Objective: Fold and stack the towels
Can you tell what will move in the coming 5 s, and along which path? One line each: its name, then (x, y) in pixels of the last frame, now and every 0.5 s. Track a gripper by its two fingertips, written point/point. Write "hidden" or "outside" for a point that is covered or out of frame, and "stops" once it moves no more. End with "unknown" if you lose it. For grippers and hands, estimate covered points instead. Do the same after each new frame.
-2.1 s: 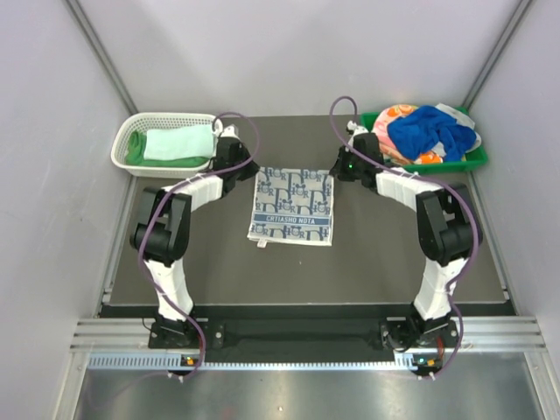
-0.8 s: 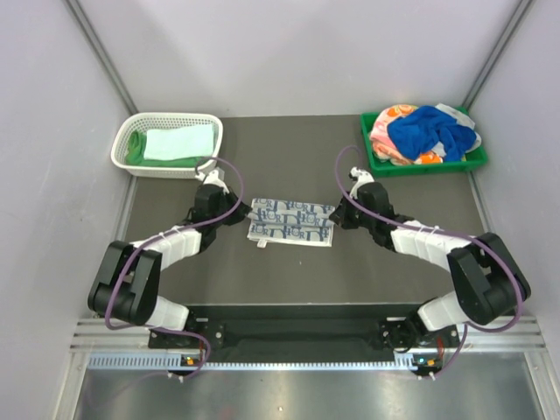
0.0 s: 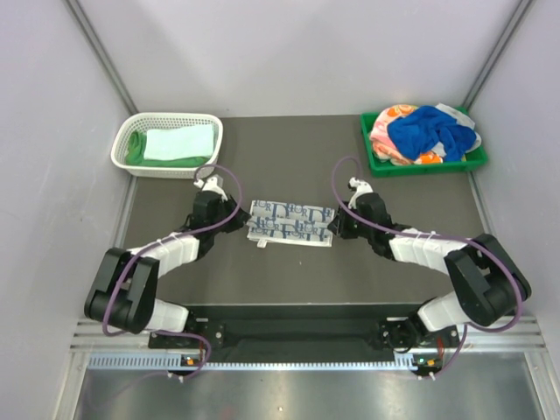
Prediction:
blue-and-white patterned towel: (291, 223) (290, 223) (289, 224) (289, 225) (296, 226) (300, 226) (302, 224) (289, 206) (273, 168) (232, 146) (204, 132)
robot's left gripper: (247, 216)/(249, 215) (246, 213)/(249, 212) (254, 233)/(256, 233) (252, 234)/(254, 233) (247, 222)/(263, 218) (259, 231)/(274, 227) (273, 227)/(276, 226) (260, 197)/(260, 197) (240, 150)/(240, 150) (198, 135)/(198, 135) (172, 132)/(172, 132)
robot's right gripper: (329, 226)/(332, 226) (327, 222)/(334, 222) (318, 240)/(323, 240) (318, 239)/(323, 239) (328, 236)/(334, 236) (333, 234)/(339, 235) (333, 234)/(339, 235) (327, 223)/(344, 224) (326, 212)/(343, 212) (320, 207)/(337, 205) (316, 203)/(332, 201)

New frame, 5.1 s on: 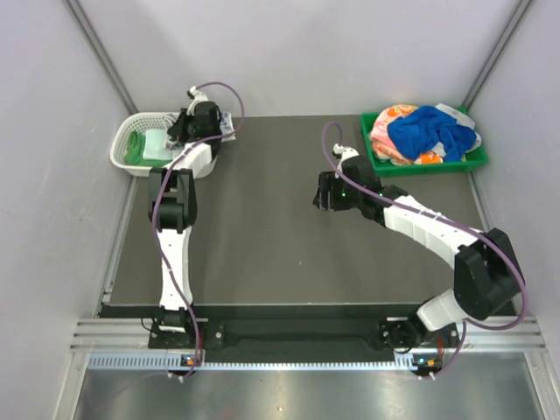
blue-and-white patterned towel: (201, 130) (174, 138) stops
solid blue towel: (430, 133) (430, 133) (430, 133) (430, 133) (430, 133) (430, 134) (423, 140) (380, 183) (351, 227) (350, 238) (349, 239)
robot's left gripper: (168, 132)/(168, 132) (137, 136)/(149, 135) (153, 146)/(174, 141) (234, 146)/(258, 142) (272, 179)/(297, 180) (240, 183)/(267, 186) (236, 203)/(260, 207) (235, 226)/(259, 226) (252, 244)/(274, 241) (269, 254)/(287, 250) (282, 256)/(289, 254)
robot's right gripper: (314, 202)/(331, 200) (303, 205)/(320, 202) (309, 200)/(326, 197) (373, 155)/(393, 159) (403, 150)/(417, 154) (418, 152)/(418, 152) (400, 127)/(400, 127) (323, 206)/(323, 206) (318, 284)/(318, 284) (327, 255)/(341, 254) (343, 218)/(355, 218)

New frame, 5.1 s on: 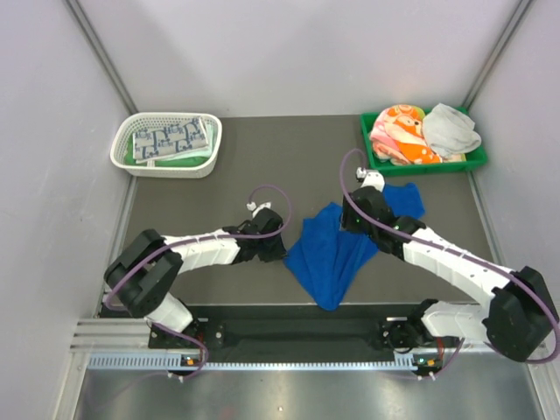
solid blue towel: (348, 240) (338, 243) (327, 245) (323, 244) (319, 244) (320, 244) (321, 237) (325, 209) (320, 166) (320, 149) (327, 155)
robot's left gripper: (286, 256)/(287, 256) (262, 255)/(262, 255) (238, 272)/(238, 272) (232, 273)/(232, 273) (233, 277)/(233, 277) (234, 276)/(234, 276) (240, 245)/(240, 245) (265, 210)/(265, 210) (248, 129)/(248, 129) (234, 96)/(234, 96) (239, 95)/(239, 95)
robot's right gripper: (342, 218)/(354, 218) (325, 208)/(336, 207) (302, 200)/(313, 197) (284, 210)/(295, 204) (281, 217)/(291, 209) (272, 221)/(282, 213) (288, 207)/(288, 207) (311, 148)/(311, 148) (349, 88)/(349, 88) (424, 66)/(424, 66) (419, 67)/(419, 67)

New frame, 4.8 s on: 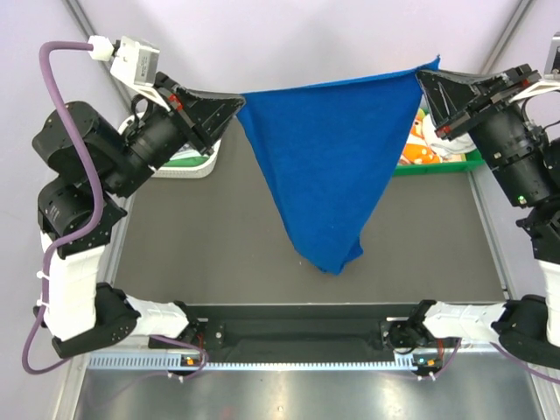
solid blue towel: (328, 156) (316, 151) (302, 157) (292, 170) (285, 180) (292, 175) (300, 176) (300, 185) (298, 179) (297, 167) (296, 155)
robot's left gripper: (240, 96)/(240, 96) (213, 81)/(213, 81) (199, 67)/(199, 67) (216, 18)/(216, 18) (240, 79)/(240, 79) (240, 93)/(240, 93) (204, 88)/(204, 88) (185, 85)/(185, 85) (215, 42)/(215, 42) (214, 58)/(214, 58) (171, 91)/(171, 91)
robot's right gripper: (422, 68)/(422, 68) (426, 60)/(426, 60) (429, 65)/(429, 65) (379, 33)/(379, 33) (334, 85)/(334, 85) (339, 93)/(339, 93) (386, 92)/(386, 92) (419, 111)/(419, 111) (370, 59)/(370, 59) (354, 68)/(354, 68) (420, 105)/(420, 105)

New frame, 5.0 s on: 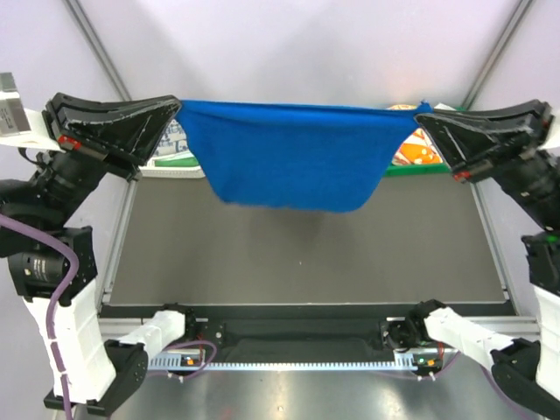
solid blue towel: (296, 154) (305, 190) (295, 206) (288, 211) (287, 201) (284, 191) (277, 184) (283, 179) (283, 179) (284, 199) (285, 204)
robot's left gripper: (171, 90)/(171, 90) (191, 50)/(191, 50) (235, 90)/(235, 90) (244, 111)/(244, 111) (237, 99)/(237, 99) (228, 87)/(228, 87) (222, 68)/(222, 68) (225, 80)/(225, 80) (223, 79)/(223, 79) (235, 114)/(235, 114) (236, 129)/(236, 129)
robot's right gripper: (424, 106)/(424, 106) (412, 77)/(412, 77) (337, 82)/(337, 82) (331, 105)/(331, 105) (331, 93)/(331, 93) (328, 85)/(328, 85) (323, 88)/(323, 88) (326, 74)/(326, 74) (323, 77)/(323, 77) (327, 119)/(327, 119) (334, 120)/(334, 120)

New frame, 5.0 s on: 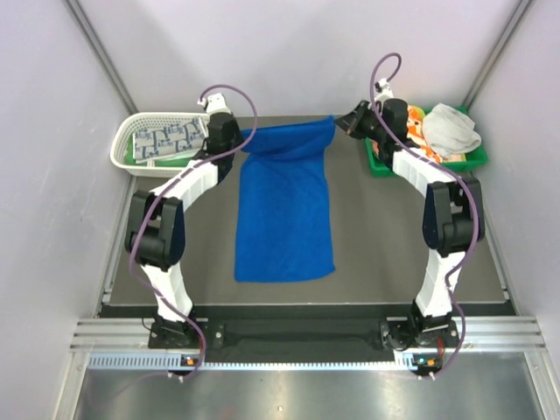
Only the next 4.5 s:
solid blue towel: (285, 204) (285, 199) (287, 186) (286, 196) (285, 206) (285, 214) (285, 221) (284, 227) stops
robot's left gripper: (235, 131)/(235, 131) (231, 126)/(231, 126) (228, 92)/(228, 92) (228, 98)/(228, 98) (230, 128)/(230, 128) (229, 169)/(229, 169) (229, 191)/(229, 191) (227, 188)/(227, 188) (229, 220)/(229, 220) (230, 215)/(230, 215)
robot's right gripper: (335, 122)/(335, 122) (337, 125)/(337, 125) (342, 84)/(342, 84) (339, 105)/(339, 105) (337, 137)/(337, 137) (335, 177)/(335, 177) (335, 187)/(335, 187) (333, 183)/(333, 183) (327, 219)/(327, 219) (328, 212)/(328, 212)

